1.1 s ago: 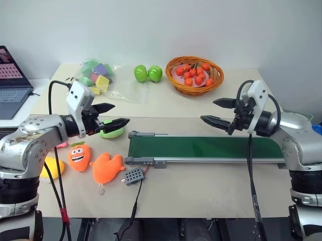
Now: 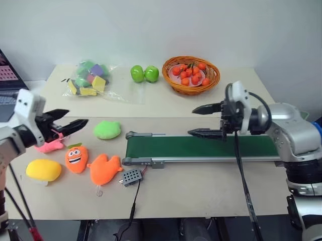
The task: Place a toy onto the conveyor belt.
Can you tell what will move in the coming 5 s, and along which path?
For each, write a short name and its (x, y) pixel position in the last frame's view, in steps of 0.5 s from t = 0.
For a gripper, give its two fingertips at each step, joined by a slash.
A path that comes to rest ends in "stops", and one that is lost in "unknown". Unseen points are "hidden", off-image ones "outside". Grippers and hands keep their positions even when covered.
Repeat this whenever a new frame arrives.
yellow plush toy: (44, 170) (44, 169) (45, 168) (47, 167) (49, 163) (43, 165) (38, 154) (105, 104) (142, 106) (150, 124) (154, 135)
left gripper: (69, 110)/(89, 120) (49, 135)/(65, 145) (40, 158)/(48, 171) (36, 166)/(42, 182) (35, 153)/(43, 170) (36, 159)/(38, 165) (35, 151)/(37, 155) (105, 101)/(105, 107) (144, 104)/(144, 108) (152, 122)/(153, 126) (151, 129)/(153, 135)
right gripper: (192, 112)/(188, 132) (184, 122)/(187, 143) (181, 124)/(184, 145) (180, 124)/(185, 144) (182, 121)/(185, 141) (183, 118)/(186, 139) (185, 118)/(187, 138) (189, 113)/(189, 134) (197, 111)/(195, 132) (203, 107)/(201, 128) (203, 105)/(201, 127)

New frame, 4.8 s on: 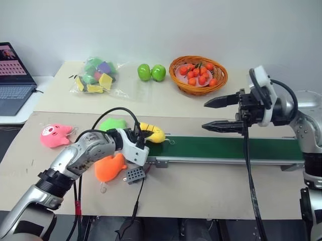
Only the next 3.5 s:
yellow plush toy: (148, 133) (161, 137) (174, 141) (193, 144) (222, 144) (252, 144) (281, 144) (298, 145)
left gripper: (151, 131)/(153, 134) (152, 126)/(152, 138) (152, 122)/(151, 143) (143, 116)/(144, 141) (132, 106)/(141, 127) (123, 98)/(138, 113) (127, 87)/(141, 102) (128, 83)/(143, 98)
right gripper: (204, 105)/(202, 127) (203, 105)/(201, 127) (202, 105)/(200, 127) (203, 105)/(201, 128) (208, 105)/(204, 126) (213, 104)/(206, 124) (215, 102)/(207, 122) (216, 102)/(207, 122)

